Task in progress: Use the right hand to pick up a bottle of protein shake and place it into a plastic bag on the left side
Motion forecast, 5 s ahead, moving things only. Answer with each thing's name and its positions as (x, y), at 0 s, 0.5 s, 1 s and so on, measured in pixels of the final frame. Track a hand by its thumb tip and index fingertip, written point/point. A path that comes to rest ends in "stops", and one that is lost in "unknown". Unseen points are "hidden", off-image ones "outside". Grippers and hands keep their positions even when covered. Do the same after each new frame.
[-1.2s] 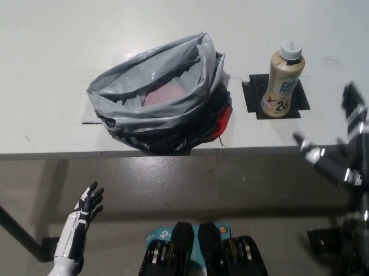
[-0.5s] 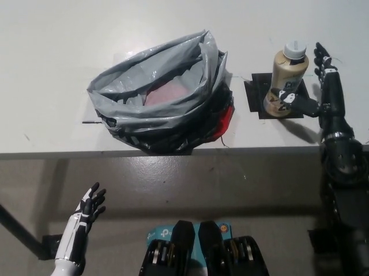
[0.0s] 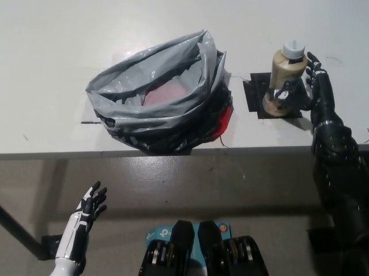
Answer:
tan protein shake bottle: (285, 81) (307, 48) (296, 18) (234, 2) (185, 4) (177, 10) (182, 16) (196, 44) (201, 52) (200, 52) (197, 53)
left robot hand: (105, 206)/(106, 189) (107, 201)/(107, 184) (108, 194)/(109, 177) (110, 187)/(111, 170) (113, 177)/(115, 166) (121, 169)/(122, 159) (132, 162)/(131, 149) (145, 161)/(141, 147) (149, 163)/(146, 149) (146, 165)/(145, 153) (132, 180)/(134, 165)
right robot hand: (269, 90)/(309, 53) (292, 57)/(320, 53) (283, 20)/(317, 18) (217, 6)/(250, 0) (173, 17)/(197, 0) (175, 30)/(190, 0) (182, 35)/(198, 0) (191, 44)/(210, 0) (207, 9)/(241, 0) (269, 6)/(322, 0) (268, 153)/(306, 97)

